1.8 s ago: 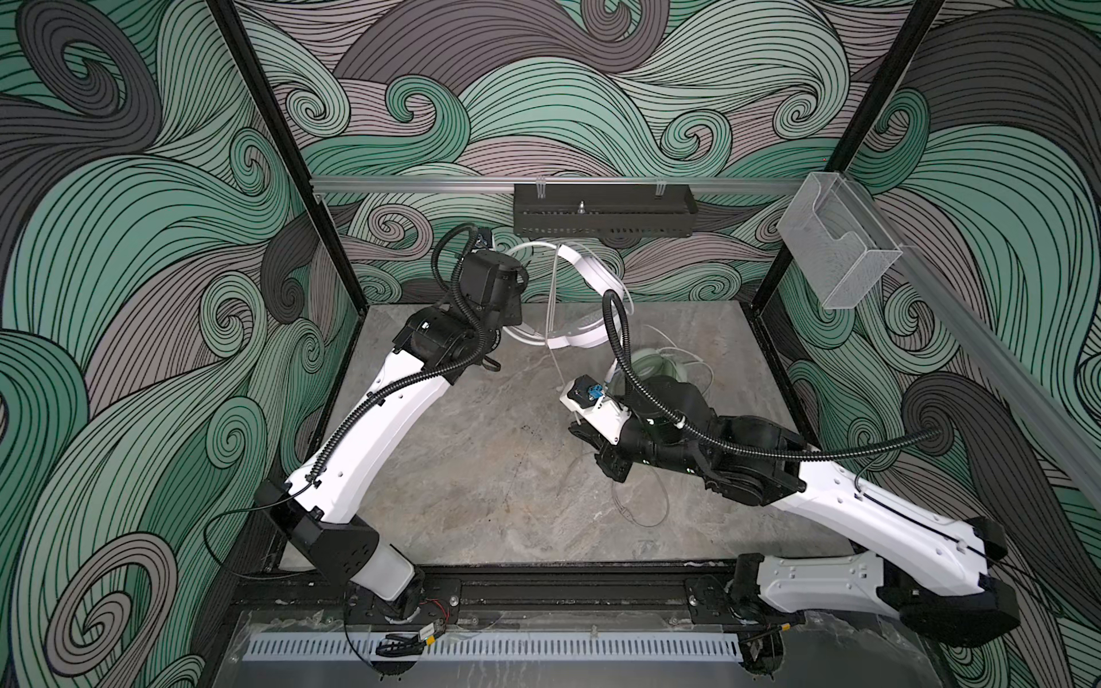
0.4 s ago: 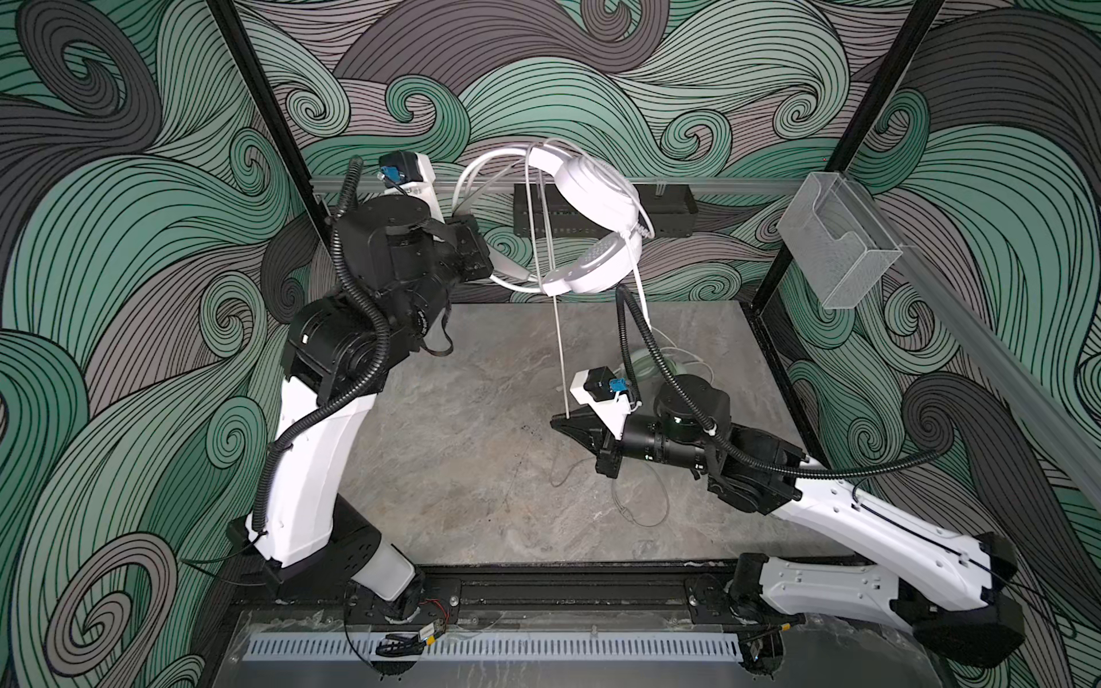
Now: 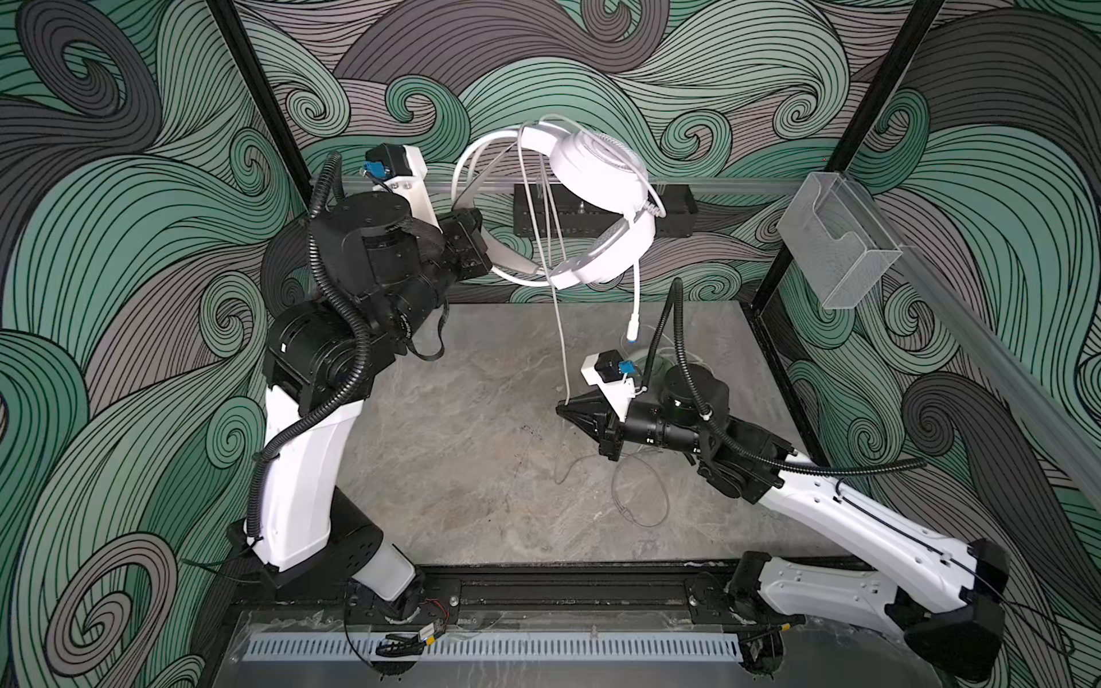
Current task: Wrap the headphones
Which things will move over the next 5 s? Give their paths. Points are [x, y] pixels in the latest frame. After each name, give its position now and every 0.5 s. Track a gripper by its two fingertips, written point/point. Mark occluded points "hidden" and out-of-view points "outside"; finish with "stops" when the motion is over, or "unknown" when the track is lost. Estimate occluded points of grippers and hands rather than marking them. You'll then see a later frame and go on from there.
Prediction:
white wired headphones: [559, 206] [561, 206] [564, 206] [566, 206] [567, 206] [570, 208] [572, 211] [560, 218] [542, 233] [545, 270] [551, 329]
robot's left gripper: [477, 216]/[479, 215] [482, 217]/[484, 217] [483, 218]/[485, 217] [486, 219]/[488, 218] [489, 220]/[491, 219] [492, 221]/[493, 221] [493, 222]/[495, 221] [486, 235]/[488, 234] [472, 244]/[473, 244] [472, 266]/[474, 265] [487, 320]/[489, 320]
robot's right gripper: [556, 411]/[558, 406] [541, 414]/[549, 398] [540, 391]/[559, 372] [536, 409]/[553, 388] [525, 407]/[542, 390] [513, 393]/[527, 381] [517, 390]/[519, 388] [542, 415]/[542, 414] [573, 467]/[574, 465] [579, 487]/[580, 484] [573, 459]/[574, 457]

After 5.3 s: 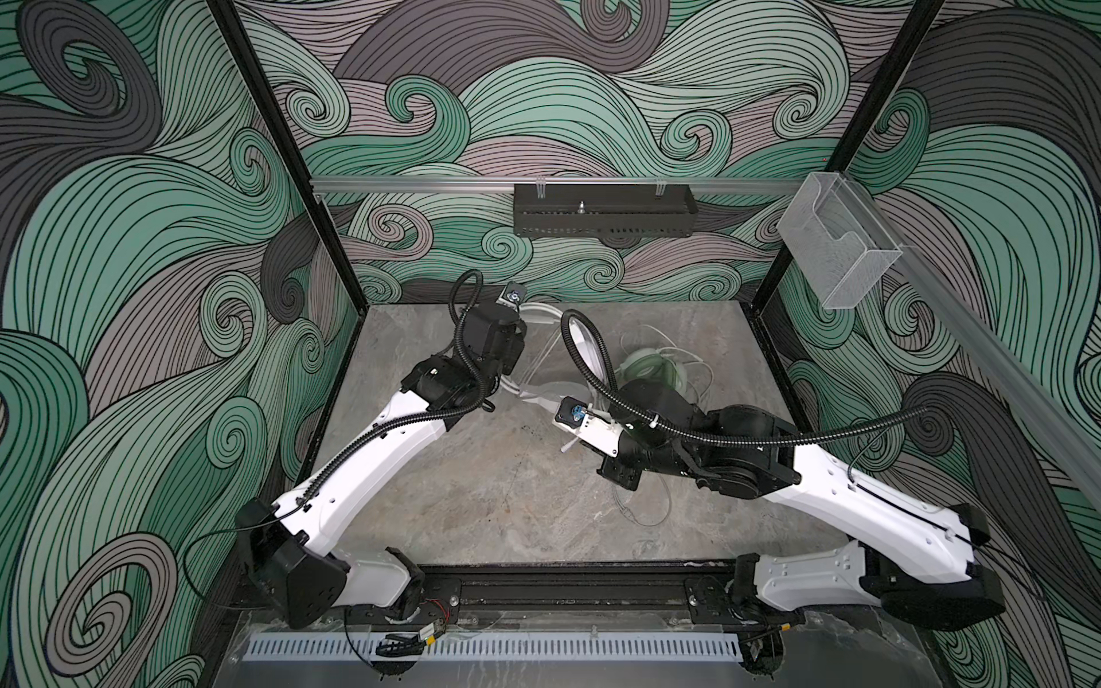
white wired headphones: [557, 361] [552, 406] [553, 419] [560, 423] [567, 427] [574, 425] [585, 408] [602, 373] [616, 337] [614, 319] [616, 303]
robot's left gripper: [496, 326]/[498, 327] [513, 358]/[514, 360] [515, 369]/[516, 370] [524, 380]/[525, 381] [524, 379]/[525, 380] [529, 373]/[530, 374] [528, 346]/[530, 347] [543, 320]/[544, 321] [547, 290]/[549, 291] [541, 280]/[543, 281] [536, 269]/[538, 269]
robot's right gripper: [584, 441]/[585, 439] [599, 409]/[600, 407] [633, 380]/[634, 378] [646, 369]/[648, 367] [650, 373]/[652, 371] [647, 372]/[650, 369] [623, 356]/[631, 347] [614, 348]/[624, 338] [608, 364]/[617, 355] [619, 379]/[626, 372] [621, 386]/[622, 385]

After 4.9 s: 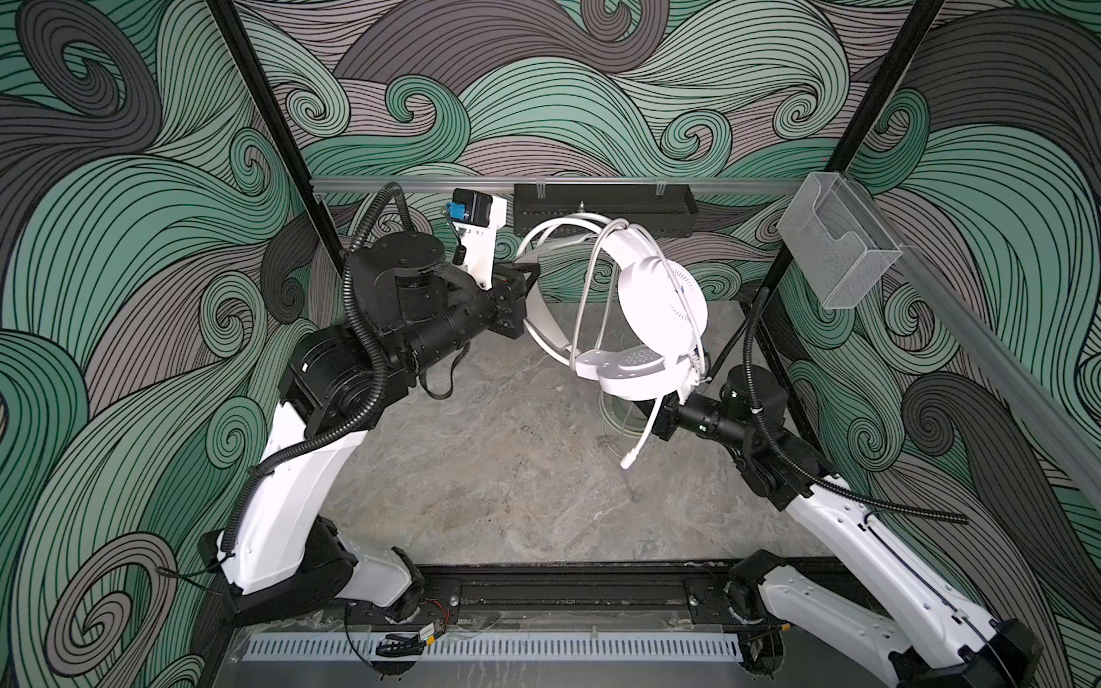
white wired headphones: [614, 306] [622, 291] [627, 284] [628, 279] [628, 275] [615, 259] [597, 246] [580, 276] [577, 328] [580, 377] [577, 389]
robot's left gripper: [537, 269]/[538, 269] [540, 265]/[542, 265] [549, 260]/[551, 260] [550, 259]/[552, 259] [550, 256]/[552, 256] [534, 249]/[536, 248] [523, 248]/[524, 248] [506, 274]/[508, 274] [510, 316]/[512, 316] [527, 343]/[529, 344] [525, 353]/[526, 354]
robot's right gripper: [622, 386]/[624, 384] [618, 385]/[619, 384] [608, 384]/[612, 379] [597, 381]/[603, 376] [593, 387]/[596, 385] [589, 411]/[590, 409] [595, 437]/[596, 436] [585, 450]/[586, 448] [590, 430]/[591, 429] [600, 408]/[601, 406] [610, 394]/[611, 392]

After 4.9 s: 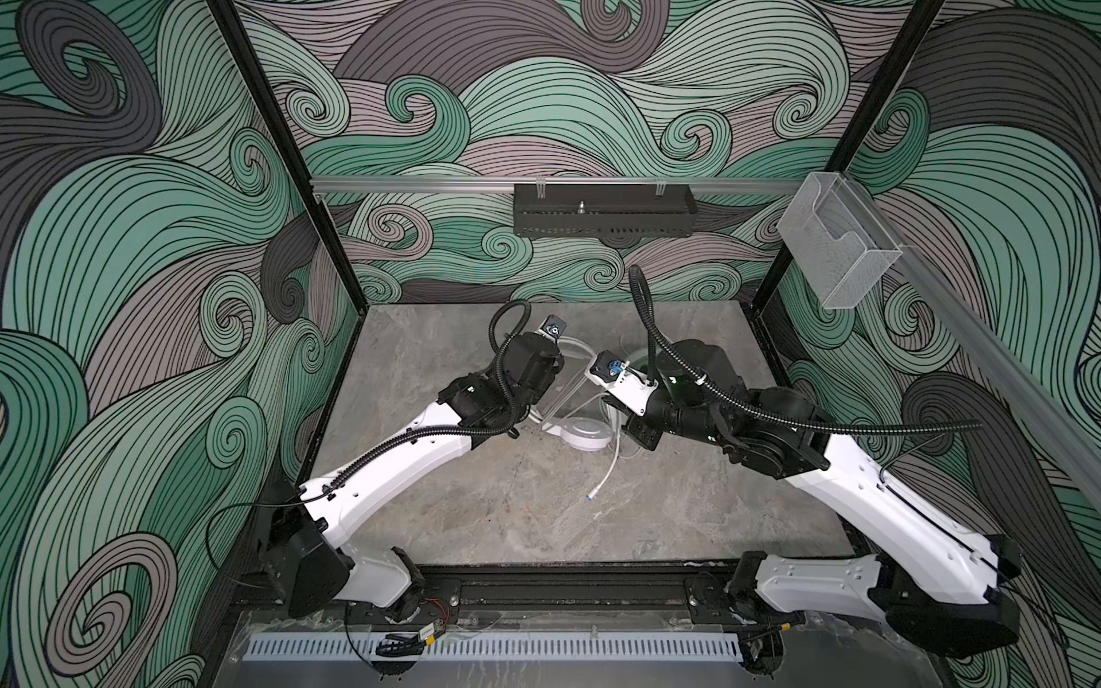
white wired headphones: [576, 394] [579, 367] [581, 341] [578, 308] [581, 318] [579, 367] [581, 405] [588, 417] [588, 414] [588, 418] [590, 428]
robot's left gripper: [525, 354]/[526, 355] [528, 352]/[530, 353] [511, 305]/[512, 305] [507, 268]/[509, 268] [513, 272]/[515, 273] [523, 315]/[525, 317] [534, 358]/[535, 359] [545, 377]/[547, 378] [542, 388]/[544, 389] stops
robot's right gripper: [606, 397]/[607, 395] [619, 382]/[620, 380] [604, 349]/[605, 347] [619, 334]/[621, 332] [629, 336]/[630, 334] [618, 331]/[620, 329] [617, 341]/[618, 339] [597, 349]/[598, 347] [565, 360]/[566, 358] [556, 356]/[557, 354] [597, 340]/[598, 338]

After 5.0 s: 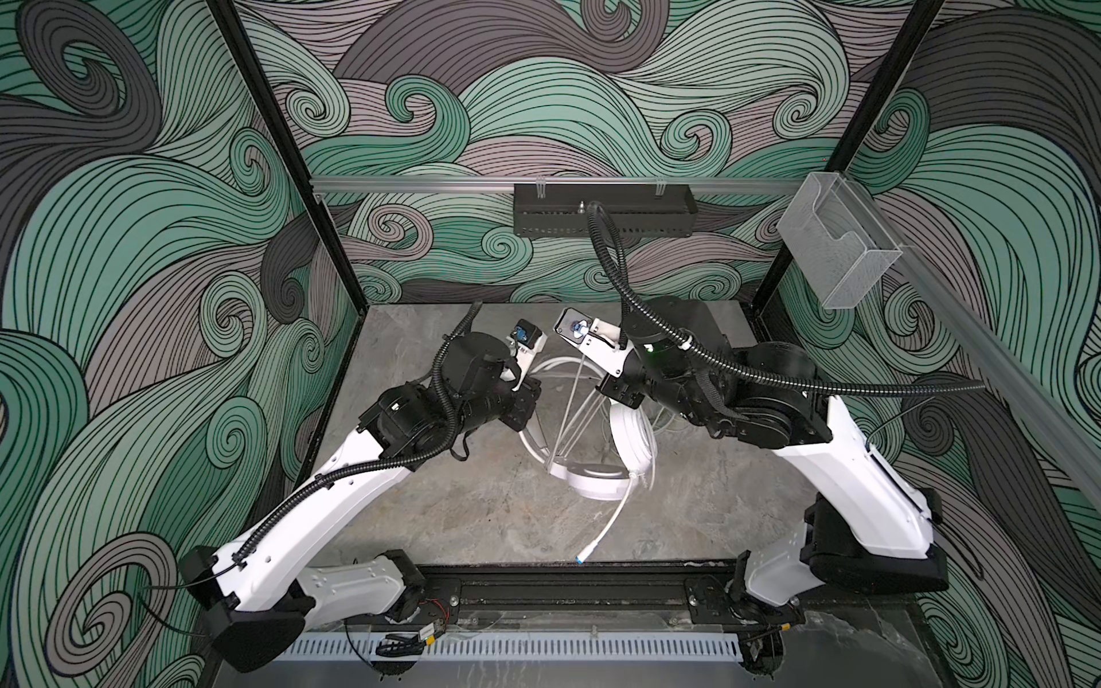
white wired headphones: [590, 428] [595, 423] [590, 415] [589, 396] [595, 382] [596, 378] [596, 373] [597, 370] [597, 370] [593, 372] [582, 379]
robot's left gripper: [538, 385]/[539, 386] [543, 376]/[544, 376] [536, 353]/[538, 354] [528, 330]/[530, 331] [531, 319]/[532, 320] [531, 315]/[533, 316] [529, 311]/[531, 312] [529, 311]/[531, 312] [529, 311]/[531, 312] [529, 310]/[531, 311] [519, 317]/[521, 318]
robot's right gripper: [597, 340]/[598, 338] [624, 341]/[626, 339] [626, 333]/[635, 324] [626, 369]/[644, 350] [602, 408]/[618, 389] [580, 399]/[593, 383] [594, 397]/[607, 378] [589, 404]/[602, 386] [566, 411]/[579, 393] [565, 403]/[568, 399] [595, 389]/[597, 386]

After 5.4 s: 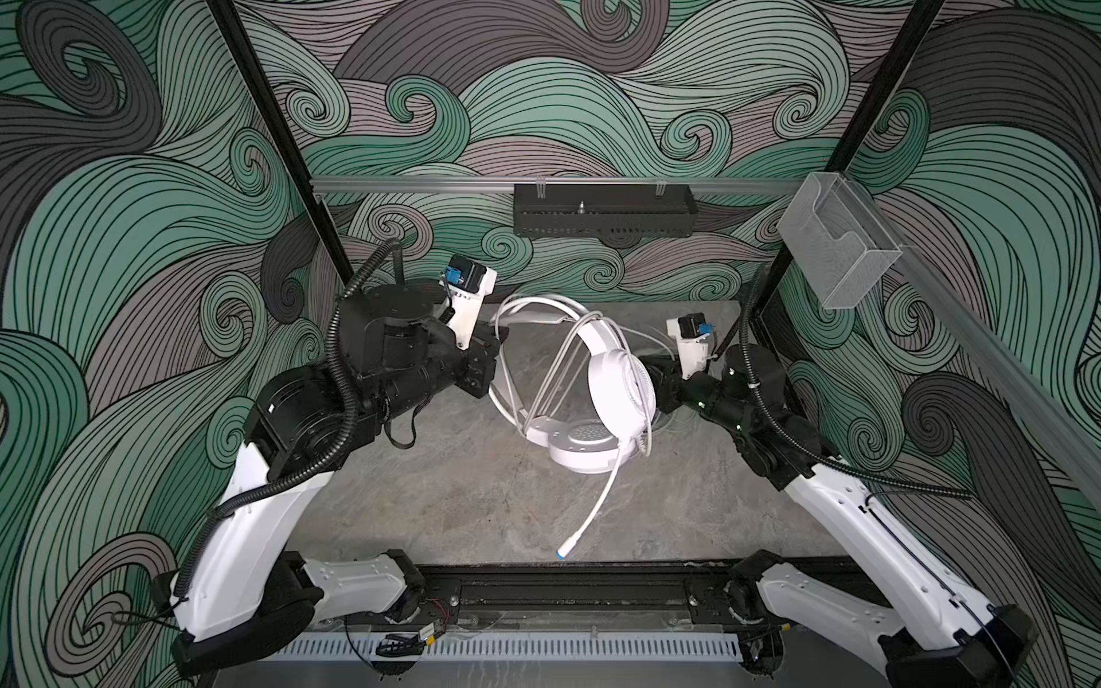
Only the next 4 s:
white wired headphones: [573, 384] [567, 392] [559, 399] [556, 410] [563, 415] [584, 388] [594, 311] [563, 240] [544, 247]
robot's left gripper: [505, 331]/[506, 331] [500, 338]/[501, 339] [496, 340]/[497, 341] [499, 355]/[501, 356] [505, 351]/[507, 352] [520, 323]/[521, 324] [518, 261]/[520, 262] [479, 246]/[481, 245] [472, 271]/[473, 270]
robot's right gripper: [637, 360]/[640, 359] [669, 317]/[673, 315] [710, 284]/[714, 282] [720, 284]/[725, 283] [711, 303]/[715, 303] [672, 320]/[676, 319] [601, 358]/[604, 355] [572, 378]/[575, 375] [562, 391]/[565, 387]

